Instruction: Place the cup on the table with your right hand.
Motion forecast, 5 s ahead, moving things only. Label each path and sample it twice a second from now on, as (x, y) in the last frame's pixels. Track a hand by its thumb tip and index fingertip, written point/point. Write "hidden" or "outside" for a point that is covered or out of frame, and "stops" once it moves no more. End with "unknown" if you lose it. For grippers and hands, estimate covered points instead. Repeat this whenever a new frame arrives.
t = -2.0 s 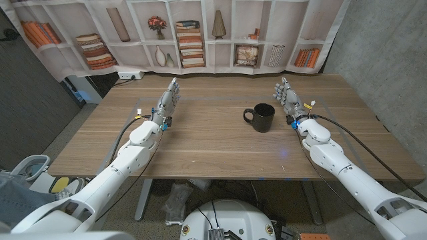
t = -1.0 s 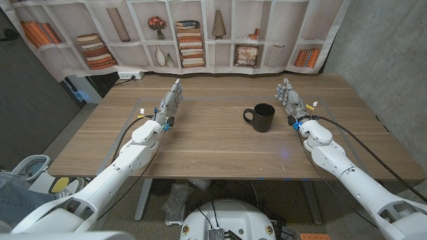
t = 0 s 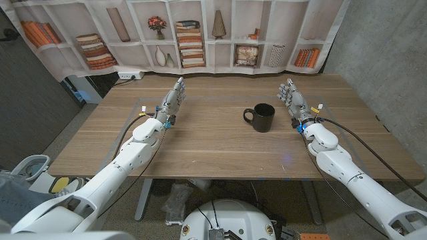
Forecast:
right robot hand: (289, 79)/(282, 85) (289, 80)/(282, 85) (290, 80)/(282, 86) (290, 81)/(282, 86) (290, 82)/(282, 87) (291, 84)/(283, 88) (291, 86)/(283, 90) (290, 88)/(282, 91) (289, 90)/(282, 93) (285, 93)/(283, 96) (284, 97)/(286, 93)

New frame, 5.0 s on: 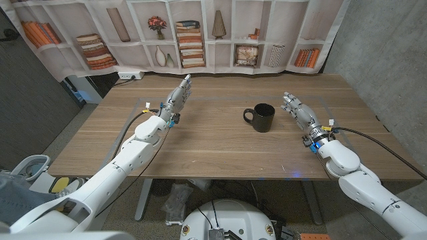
left robot hand: (189, 75)/(190, 81) (189, 74)/(190, 81) (188, 74)/(190, 80) (189, 73)/(191, 79) (191, 73)/(192, 79) (193, 73)/(194, 79) (195, 73)/(195, 79) (195, 73)/(196, 79) (197, 72)/(197, 79) stops
right robot hand: (284, 97)/(286, 93) (281, 98)/(284, 93) (278, 99)/(284, 93) (276, 100)/(284, 93) (275, 103)/(284, 94) (274, 106)/(284, 95) (272, 108)/(284, 96) (268, 111)/(282, 97) (265, 113)/(280, 98) (264, 116)/(280, 99) (263, 118)/(279, 100)

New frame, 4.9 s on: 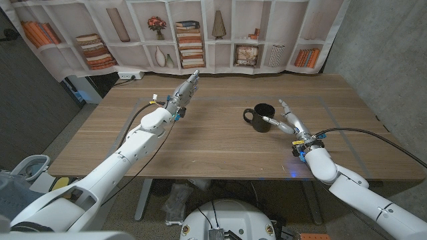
right robot hand: (263, 117)/(280, 100) (261, 118)/(277, 101) (259, 119)/(276, 101) (257, 119)/(274, 101) (255, 119)/(271, 101) (254, 119)/(269, 101) (254, 119)/(266, 102) (254, 119)/(264, 103) stops

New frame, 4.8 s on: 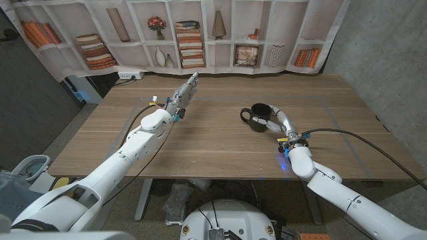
black mug: (258, 117) (257, 117) (256, 117) (257, 116) (258, 114) (262, 112) (266, 110) (269, 109) (274, 108) (278, 106) (283, 106)
right robot hand: (253, 118)/(266, 106) (252, 117)/(265, 105) (252, 116)/(264, 104) (253, 114)/(264, 103) (254, 112)/(266, 102) (258, 110)/(269, 99) (262, 107)/(273, 98) (265, 106)/(277, 97) (269, 104)/(281, 96) (273, 102)/(286, 95) (278, 102)/(291, 95)

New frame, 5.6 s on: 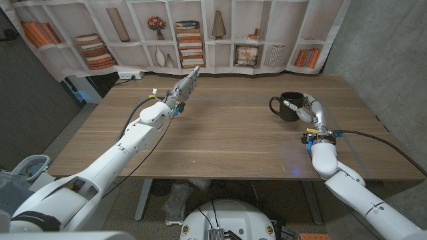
black mug: (289, 107) (294, 107) (300, 109) (305, 110) (308, 110) (310, 111) (313, 112) (315, 114) stops
right robot hand: (284, 101)/(298, 95) (289, 102)/(304, 97) (294, 102)/(310, 98) (300, 103)/(315, 99) (302, 103)/(318, 100) (305, 103)/(321, 101) (307, 104)/(323, 103) (309, 105)/(325, 104) (311, 105)/(326, 105) stops

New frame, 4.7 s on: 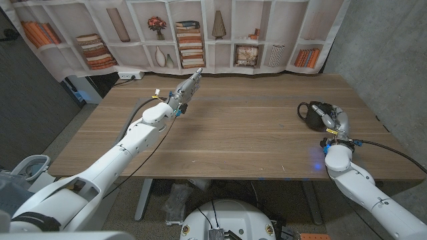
right robot hand: (312, 106)/(328, 107) (313, 107)/(329, 108) (313, 109)/(330, 109) (313, 111)/(330, 109) (313, 112)/(330, 109) (313, 113)/(331, 110) (313, 114)/(332, 110) (316, 115)/(334, 110) (318, 117)/(337, 111) (316, 115)/(335, 107) (316, 113)/(334, 105)

